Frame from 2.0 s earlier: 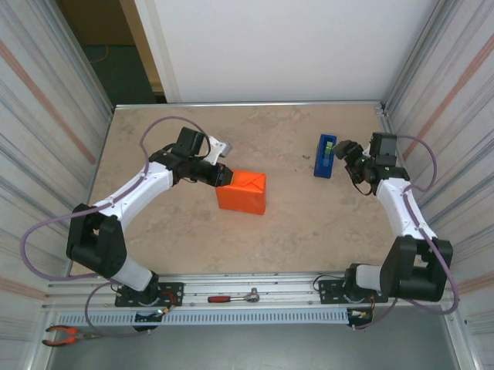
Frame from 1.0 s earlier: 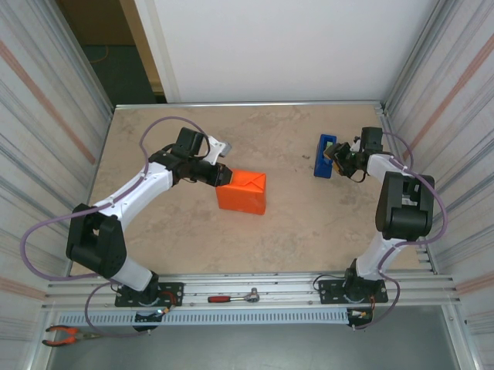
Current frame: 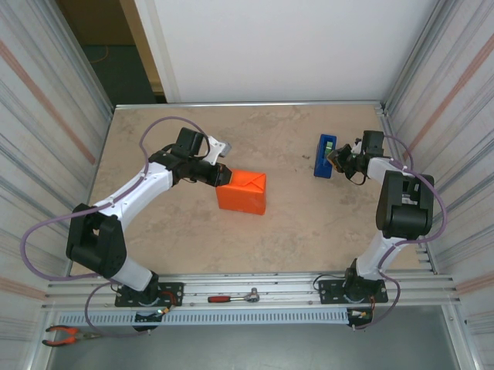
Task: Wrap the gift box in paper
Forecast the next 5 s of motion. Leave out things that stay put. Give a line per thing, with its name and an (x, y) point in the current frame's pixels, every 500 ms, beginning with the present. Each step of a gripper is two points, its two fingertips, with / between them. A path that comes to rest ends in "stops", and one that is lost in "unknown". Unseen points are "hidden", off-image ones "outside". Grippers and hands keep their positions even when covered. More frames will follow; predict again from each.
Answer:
piece of clear tape: (326, 160) (326, 160) (326, 160) (326, 160) (326, 160) (326, 161) (326, 161) (326, 162) (323, 166) (320, 174) (310, 171)
robot's right gripper: (328, 158)/(330, 160) (328, 158)/(329, 158) (327, 154)/(330, 159) (326, 154)/(330, 161) (328, 158)/(328, 159) (327, 155)/(327, 155) (327, 157)/(327, 157) (327, 157)/(327, 157) (327, 169)/(327, 169) (324, 171)/(324, 172) (318, 178)/(318, 178)

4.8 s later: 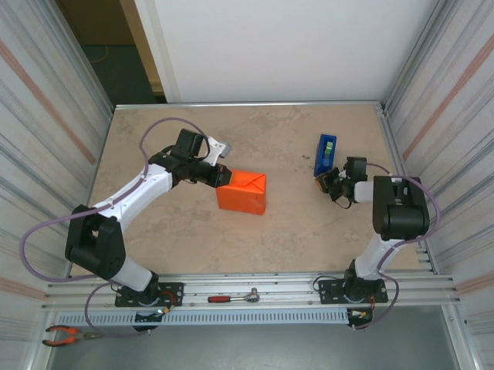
piece of clear tape: (317, 178) (300, 161) (261, 171) (248, 177) (243, 180) stops
robot's left gripper: (232, 179)/(232, 179) (232, 178)/(232, 179) (232, 179)/(232, 179) (231, 179)/(232, 179) (232, 179)/(232, 179) (232, 179)/(232, 179) (231, 179)/(232, 179) (229, 167)/(230, 167) (234, 168)/(236, 168) (239, 176)/(240, 176) (239, 174)/(240, 174)
robot's right gripper: (317, 179)/(317, 180) (306, 161)/(306, 161) (256, 165)/(256, 165) (248, 171)/(248, 171) (242, 175)/(242, 175) (243, 180)/(243, 180) stops

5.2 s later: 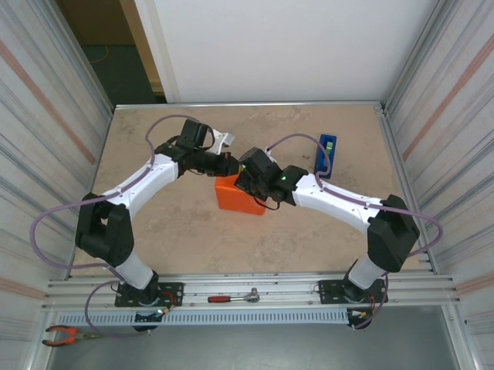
robot's left gripper: (241, 170)/(242, 170) (241, 172)/(242, 172) (234, 167)/(235, 167) (233, 181)/(234, 181) (232, 182)/(232, 182) stops
robot's right gripper: (242, 183)/(243, 183) (242, 183)/(243, 183) (242, 183)/(242, 183) (242, 183)/(242, 183) (240, 182)/(242, 184) (237, 182)/(241, 184) (234, 180)/(242, 184) stops

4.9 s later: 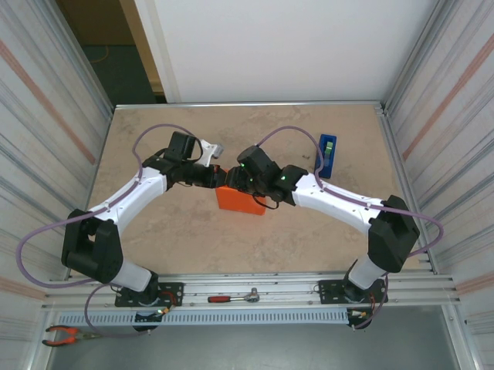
robot's left gripper: (229, 181)/(229, 181) (229, 181)/(229, 181) (230, 181)/(230, 181) (230, 181)/(230, 181) (230, 180)/(230, 181) (230, 180)/(230, 180) (225, 166)/(229, 166) (234, 168)/(237, 167) (234, 178)/(234, 178) stops
robot's right gripper: (230, 180)/(242, 183) (230, 180)/(244, 184) (230, 186)/(244, 188) (243, 178)/(252, 181) (243, 167)/(244, 167) (239, 172)/(239, 172) (237, 173)/(238, 173) (238, 174)/(238, 174) (237, 175)/(237, 175) (236, 178)/(236, 179) (235, 183)/(235, 183)

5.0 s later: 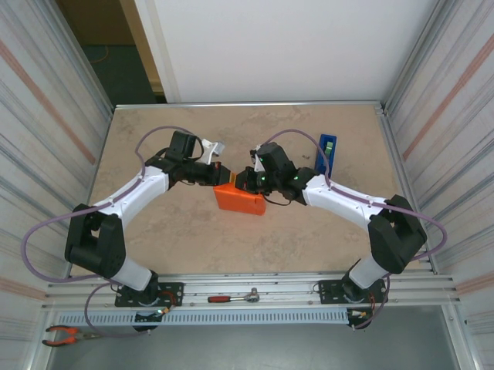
robot's left gripper: (233, 179)/(234, 179) (233, 179)/(233, 179) (233, 179)/(234, 179) (234, 179)/(234, 179) (234, 179)/(234, 179) (234, 179)/(234, 179) (234, 179)/(234, 179) (233, 179)/(234, 179) (233, 179)/(234, 179) (233, 172)/(234, 172) (225, 160)/(229, 159)
robot's right gripper: (235, 183)/(235, 183) (235, 187)/(235, 187) (234, 192)/(235, 193) (235, 196)/(235, 196) (234, 196)/(235, 196) (242, 204)/(243, 204) (256, 193)/(256, 193) (243, 176)/(243, 176) (245, 175)/(246, 176) (241, 171)/(242, 171) (238, 175)/(238, 175)

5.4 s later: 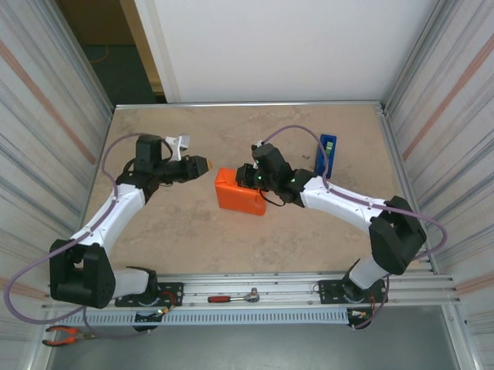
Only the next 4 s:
orange wrapped gift box: (240, 191) (241, 190) (242, 190) (242, 188) (245, 177) (251, 163) stops
piece of clear tape: (239, 180) hidden hidden (241, 173) (244, 160) hidden hidden hidden hidden
robot's left gripper: (207, 167)/(212, 165) (198, 174)/(204, 172) (196, 175)/(203, 173) (196, 174)/(204, 172) (195, 174)/(204, 172) (184, 166)/(204, 163) (161, 158)/(186, 158) (147, 171)/(173, 171) (155, 170)/(179, 172)
robot's right gripper: (238, 174)/(238, 174) (233, 192)/(234, 192) (236, 192)/(237, 192) (242, 195)/(242, 195) (249, 175)/(249, 175) (300, 153)/(325, 163) (345, 167)/(370, 180) (345, 177)/(371, 186) (336, 170)/(362, 176)

